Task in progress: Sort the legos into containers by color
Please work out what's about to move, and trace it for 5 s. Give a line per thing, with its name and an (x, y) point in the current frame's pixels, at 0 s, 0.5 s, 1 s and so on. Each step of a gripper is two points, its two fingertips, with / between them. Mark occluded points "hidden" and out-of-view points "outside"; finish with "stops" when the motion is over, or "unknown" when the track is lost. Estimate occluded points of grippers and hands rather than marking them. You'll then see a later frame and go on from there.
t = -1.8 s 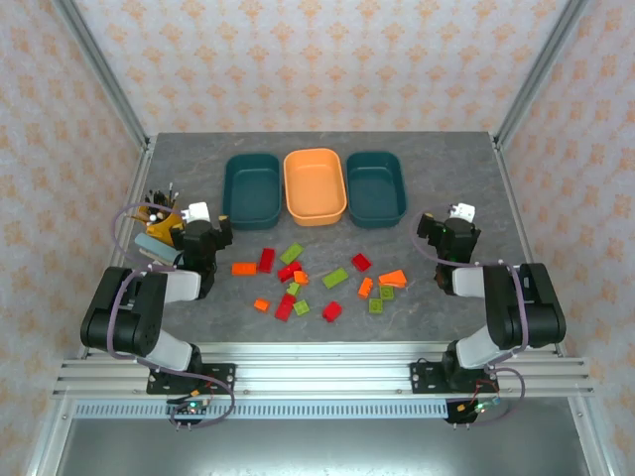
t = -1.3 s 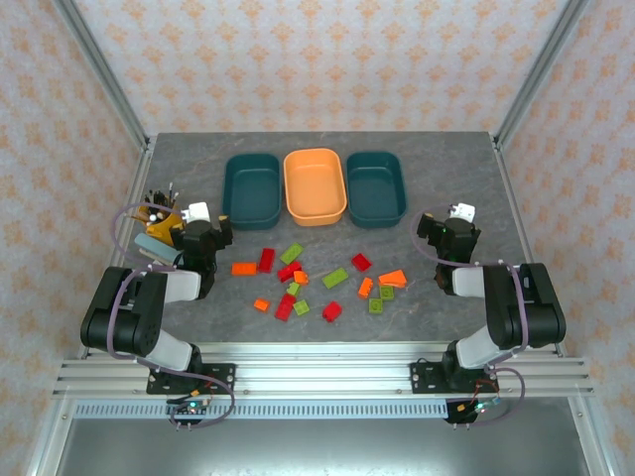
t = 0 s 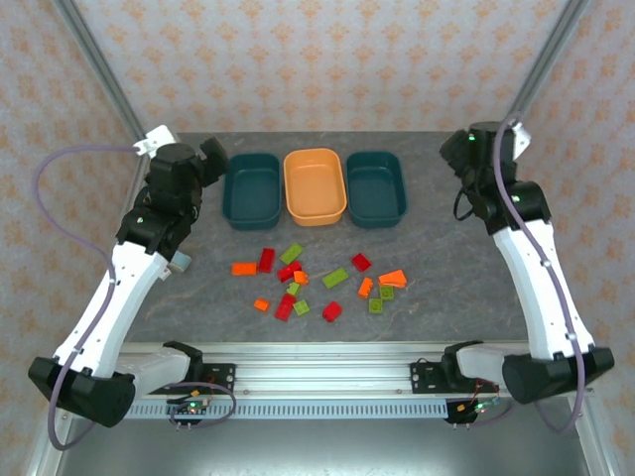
orange sloped brick: (393, 279) (393, 279) (393, 279) (395, 276) (387, 239) (378, 193) stops
robot's left gripper: (173, 166)/(210, 145) (263, 232)/(298, 233) (279, 250)/(312, 255) (280, 249)/(313, 253) (285, 220)/(320, 217) (294, 187)/(326, 178) (284, 204)/(317, 194) (254, 228)/(289, 223) (251, 253)/(280, 256) (250, 258)/(274, 262) (259, 259)/(273, 262)
robot's right gripper: (458, 143)/(482, 166) (400, 252)/(419, 277) (388, 270)/(399, 291) (391, 275)/(396, 285) (386, 206)/(394, 213) (372, 190)/(380, 196) (368, 186)/(384, 197) (369, 166)/(390, 176) (341, 265)/(367, 266) (335, 262)/(360, 264) (334, 262)/(359, 264)

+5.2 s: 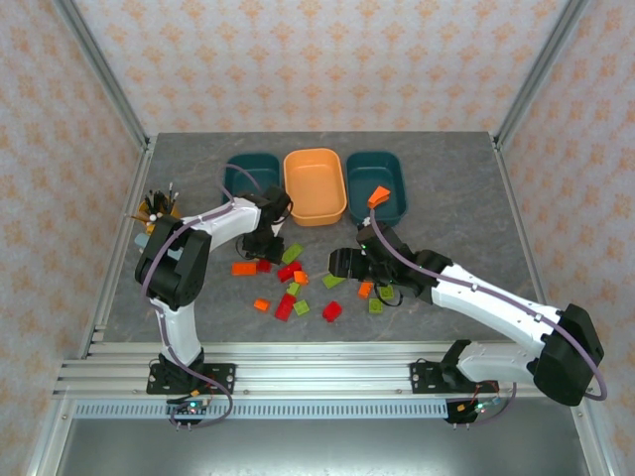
long red brick: (265, 260) (265, 224) (255, 197) (258, 196) (259, 196) (259, 196) (259, 196) (259, 196) (259, 196) hidden hidden
square green brick: (386, 293) (386, 293) (386, 293) (386, 293) (386, 293) (386, 293) (386, 293) (387, 292) (389, 284) hidden (313, 200)
robot's left gripper: (260, 259)/(273, 262) (260, 234)/(271, 236) (246, 189)/(256, 187) (251, 198)/(264, 195) (245, 188)/(268, 181) (259, 207)/(287, 200) (273, 277)/(299, 272) (272, 275)/(299, 269) (273, 274)/(300, 269) (260, 231)/(287, 219) (243, 209)/(268, 193)
robot's right gripper: (334, 261)/(358, 264) (334, 240)/(359, 243) (326, 188)/(351, 197) (325, 178)/(348, 192) (344, 195)/(368, 208) (380, 264)/(408, 273) (377, 295)/(403, 297) (377, 292)/(394, 293) (383, 289)/(393, 290) (356, 233)/(365, 234) (313, 201)/(322, 201)

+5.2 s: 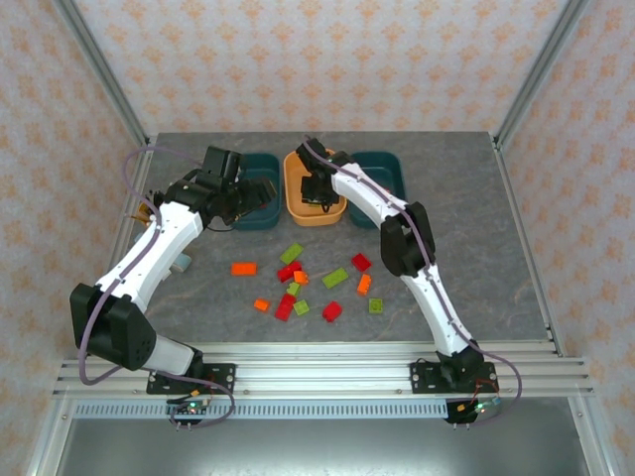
long red brick: (289, 271) (289, 271) (289, 271) (289, 271) (289, 271) (288, 271) (269, 232) (257, 210) (257, 214) stops
robot's left gripper: (243, 209)/(268, 194) (239, 220)/(264, 206) (243, 237)/(269, 225) (263, 274)/(296, 259) (272, 278)/(303, 264) (281, 275)/(299, 266) (261, 237)/(281, 229) (248, 208)/(268, 205) (247, 215)/(268, 214) (244, 209)/(271, 207) (221, 184)/(253, 173)
robot's right gripper: (309, 200)/(319, 201) (303, 191)/(320, 193) (327, 193)/(346, 194) (347, 265)/(369, 266) (348, 266)/(374, 267) (349, 267)/(375, 268) (341, 248)/(367, 250) (311, 209)/(336, 216) (309, 212)/(334, 219) (307, 212)/(331, 218) (311, 221)/(336, 224)

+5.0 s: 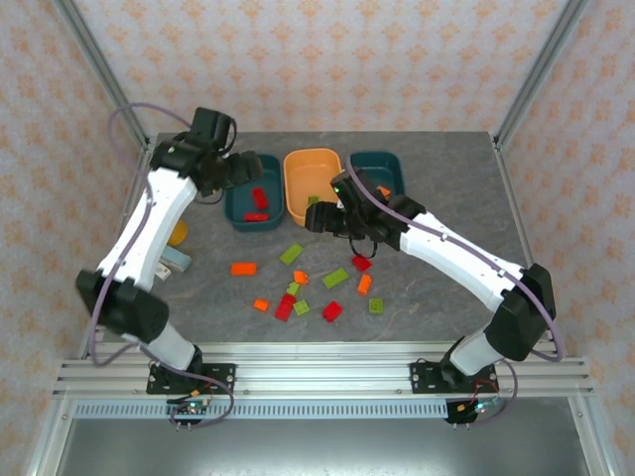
narrow orange brick: (364, 285) (364, 285) (364, 285) (366, 274) (369, 230) (366, 209) (361, 210) stops
robot's left gripper: (221, 184)/(254, 172) (257, 267)/(289, 262) (271, 278)/(302, 275) (270, 276)/(300, 272) (281, 219)/(313, 209) (281, 208)/(311, 195) (280, 211)/(310, 198) (268, 220)/(300, 214) (278, 246)/(301, 255) (283, 252)/(299, 259) (287, 252)/(297, 256)
robot's right gripper: (311, 220)/(336, 224) (350, 264)/(375, 267) (356, 279)/(377, 285) (361, 281)/(369, 283) (375, 197)/(383, 199) (362, 208)/(369, 208) (356, 209)/(370, 211) (359, 174)/(376, 177) (349, 255)/(365, 257) (354, 250)/(371, 253) (355, 252)/(372, 255)

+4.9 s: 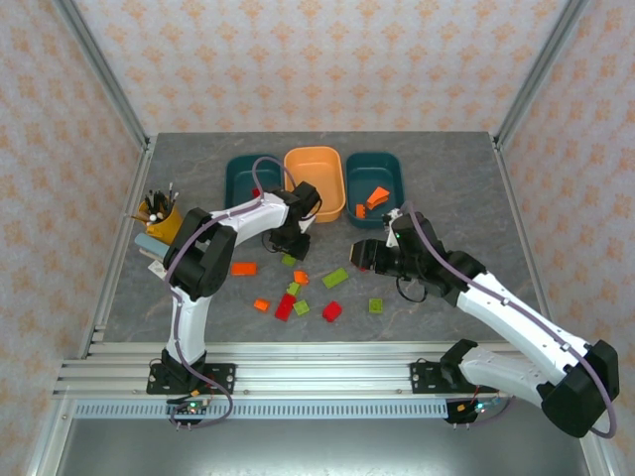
long green brick: (292, 255) (311, 207) (326, 197) (329, 203) stops
small orange brick: (301, 278) (301, 278) (301, 278) (301, 278) (301, 278) (301, 278) (301, 278) (315, 260) (351, 215) (371, 203) (381, 211)
robot's left gripper: (287, 253)/(297, 257) (304, 203)/(315, 205) (316, 198)/(328, 197) (314, 201)/(334, 198) (290, 162)/(317, 155) (221, 260)/(250, 248) (214, 292)/(239, 277) (216, 293)/(241, 278) (233, 277)/(258, 263) (277, 244)/(305, 235) (276, 243)/(304, 235)
robot's right gripper: (354, 252)/(371, 256) (362, 216)/(381, 222) (362, 188)/(381, 197) (361, 192)/(379, 202) (361, 198)/(381, 205) (301, 268)/(322, 265) (291, 279)/(308, 277) (299, 277)/(309, 277) (328, 220)/(339, 221) (377, 207)/(386, 209) (373, 205)/(389, 209)

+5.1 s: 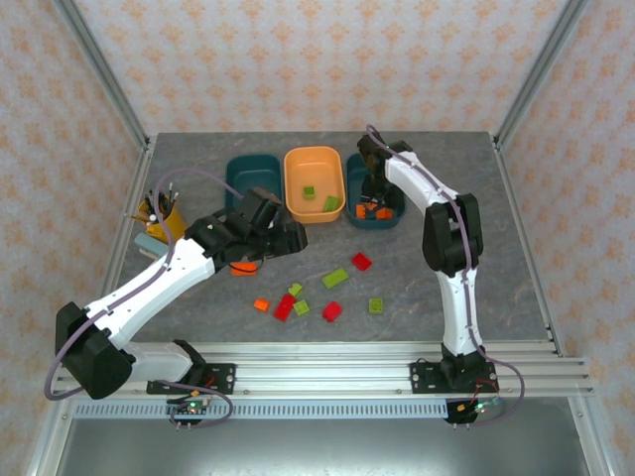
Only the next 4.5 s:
long red brick: (285, 306) (285, 306) (285, 306) (285, 306) (285, 306) hidden hidden (248, 198) stops
robot's left gripper: (272, 246)/(301, 239) (264, 283)/(290, 288) (274, 301)/(295, 313) (276, 307)/(293, 317) (279, 307)/(289, 313) (277, 256)/(288, 259) (244, 205)/(255, 204) (240, 199)/(250, 199) (236, 202)/(252, 202) (225, 186)/(251, 181)
robot's right gripper: (372, 203)/(388, 207) (347, 226)/(368, 229) (357, 282)/(377, 285) (358, 281)/(378, 285) (357, 280)/(377, 284) (355, 243)/(375, 248) (319, 195)/(339, 203) (307, 198)/(326, 207) (312, 194)/(330, 203) (311, 218)/(333, 221)

